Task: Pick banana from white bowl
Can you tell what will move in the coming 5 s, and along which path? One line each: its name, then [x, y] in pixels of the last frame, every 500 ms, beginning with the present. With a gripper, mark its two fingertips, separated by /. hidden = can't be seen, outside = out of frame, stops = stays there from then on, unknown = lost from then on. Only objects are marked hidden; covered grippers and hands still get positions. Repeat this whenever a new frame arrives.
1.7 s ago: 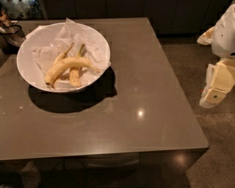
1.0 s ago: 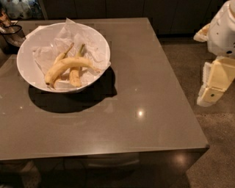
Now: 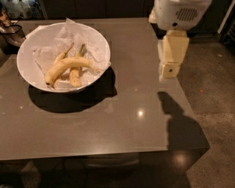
robot gripper: [166, 80]/[150, 21] [159, 76]/[145, 15] [147, 67]/[134, 5] [138, 61]/[124, 2] [127, 58]/[115, 1] [113, 56]/[103, 3] [98, 55]/[90, 12] [86, 56]/[80, 24] [82, 61]/[75, 35] [78, 65]/[72, 41] [76, 66]/[69, 44]

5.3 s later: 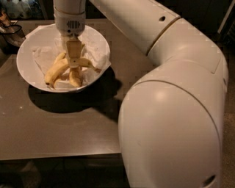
robot gripper: [74, 68]/[68, 47] [74, 69]/[67, 49] [73, 70]/[66, 51] [73, 71]/[66, 52] [73, 72]/[66, 53] [73, 73]/[66, 54] [74, 74]/[67, 55] [73, 74]/[67, 58] [72, 73]/[68, 61] [72, 71]/[68, 61] [71, 67]/[68, 57]

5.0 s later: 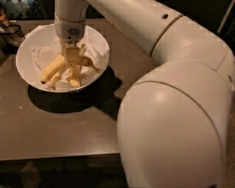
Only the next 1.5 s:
curved yellow banana: [68, 65] [63, 58] [54, 55] [47, 52]
robot gripper: [71, 67]/[68, 57] [67, 61]/[63, 50] [58, 58]/[54, 46] [51, 56]/[47, 43]

